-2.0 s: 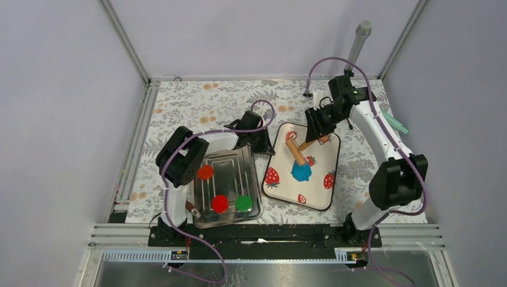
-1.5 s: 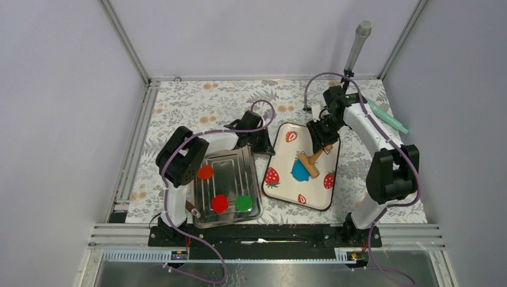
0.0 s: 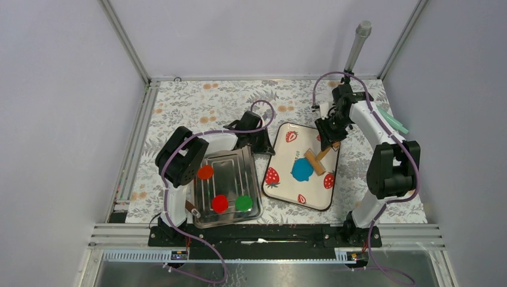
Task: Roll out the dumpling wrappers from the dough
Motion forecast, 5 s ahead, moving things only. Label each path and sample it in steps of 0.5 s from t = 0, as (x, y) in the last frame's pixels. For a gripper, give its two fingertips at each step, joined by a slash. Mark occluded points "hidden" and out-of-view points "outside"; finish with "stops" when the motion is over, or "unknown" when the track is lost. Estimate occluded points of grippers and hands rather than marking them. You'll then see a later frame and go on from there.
wooden dough roller: (321, 156) (317, 148) (313, 155) (308, 164) (300, 171) (300, 157) (302, 151) (302, 158) (302, 158) (301, 151) (312, 149)
robot's right gripper: (324, 149)/(330, 147) (326, 138)/(331, 135) (312, 153)/(316, 152) (312, 155)/(316, 154) (302, 164)/(306, 163) (298, 146)/(302, 144) (305, 162)/(305, 156) (303, 163)/(302, 156) (303, 168)/(302, 162) (298, 155)/(297, 149) (303, 137)/(306, 131)

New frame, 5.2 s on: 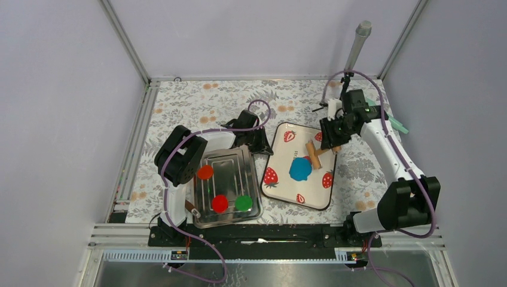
wooden dough roller: (322, 152) (309, 160) (308, 162) (299, 162) (294, 158) (308, 150) (302, 156) (300, 163) (299, 168) (300, 170) (300, 174)
robot's right gripper: (321, 148)/(326, 146) (312, 155)/(316, 156) (312, 157)/(317, 159) (305, 159)/(310, 162) (293, 148)/(296, 150) (312, 151)/(314, 146) (305, 161)/(306, 155) (303, 172)/(303, 166) (304, 176)/(303, 170) (304, 179)/(303, 173) (305, 183)/(304, 177)

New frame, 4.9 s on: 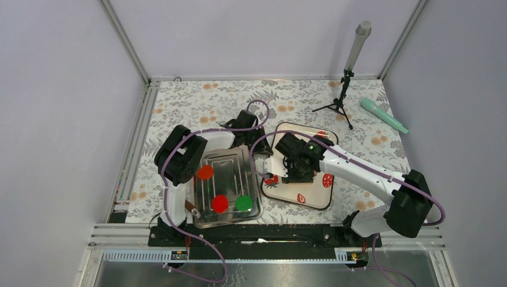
wooden dough roller: (300, 172) (302, 188) (302, 163) (300, 159) (300, 154) (299, 149) (300, 140) (307, 128) (322, 144) (320, 147) (316, 146)
strawberry-patterned tray: (299, 166) (299, 166) (299, 165) (299, 164) (302, 155) (302, 150) (302, 150) (301, 155) stops
blue dough: (300, 170) (300, 171) (299, 170) (299, 170) (302, 160) (301, 155) (301, 156) (301, 159) stops
robot's right gripper: (304, 183)/(304, 176) (306, 191)/(305, 185) (305, 169)/(306, 163) (305, 168)/(306, 162) (306, 160)/(307, 154) (306, 154)/(306, 148) (307, 144)/(307, 139) (310, 135)/(312, 129) (327, 140)/(332, 141) (324, 142)/(328, 145) (321, 144)/(325, 146)

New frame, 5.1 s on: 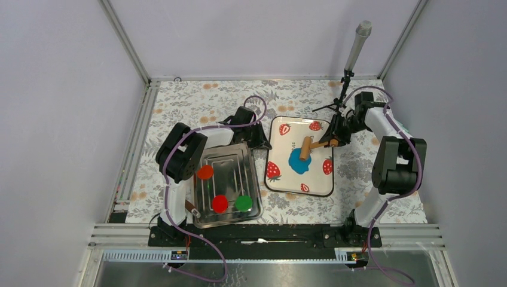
wooden dough roller: (315, 146) (310, 145) (301, 143) (299, 143) (303, 147) (311, 151) (326, 151) (329, 148) (320, 150) (308, 156) (301, 156)
robot's right gripper: (319, 144)/(324, 146) (314, 142)/(318, 145) (304, 141)/(307, 144) (298, 140)/(301, 142) (313, 146)/(317, 147) (316, 148)/(320, 148) (331, 148)/(335, 148) (336, 143)/(341, 143) (324, 147)/(327, 148) (316, 153)/(319, 154) (300, 159)/(303, 160)

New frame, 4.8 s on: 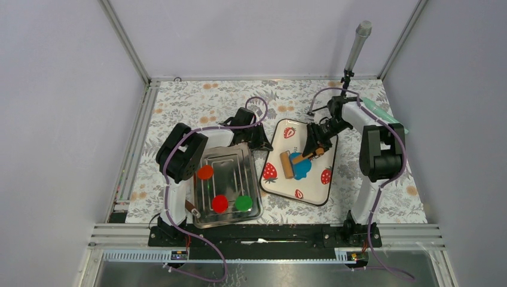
wooden dough roller: (298, 160) (305, 148) (312, 151) (317, 150) (318, 147) (318, 151) (317, 154) (309, 155) (299, 155) (297, 154) (307, 156)
robot's right gripper: (304, 157)/(308, 158) (302, 148)/(305, 148) (316, 154)/(320, 150) (313, 154)/(316, 149) (317, 143)/(320, 138) (321, 135)/(326, 135) (321, 151)/(325, 153) (315, 152)/(319, 155) (302, 155)/(306, 157) (296, 144)/(300, 144) (314, 150)/(317, 149)

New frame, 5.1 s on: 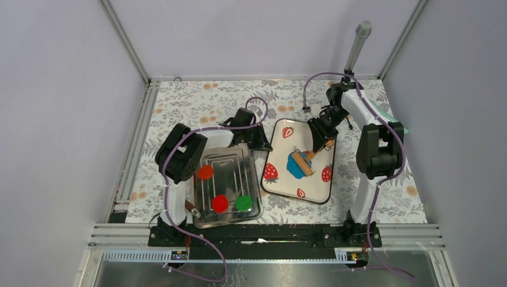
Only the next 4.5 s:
wooden dough roller: (311, 157) (300, 172) (312, 153) (355, 157) (353, 168) stops
robot's left gripper: (271, 150)/(271, 150) (271, 150)/(271, 150) (266, 152)/(273, 150) (263, 133)/(275, 135) (245, 131)/(256, 138) (222, 133)/(235, 135) (197, 131)/(212, 136) (212, 114)/(224, 116) (223, 122)/(232, 123) (231, 124)/(234, 124)
robot's right gripper: (314, 152)/(317, 151) (305, 167)/(308, 167) (318, 151)/(321, 149) (366, 157)/(371, 158) (362, 164)/(364, 168) (371, 165)/(381, 171) (374, 155)/(389, 157) (352, 145)/(366, 143) (358, 139)/(370, 138) (357, 140)/(369, 140)

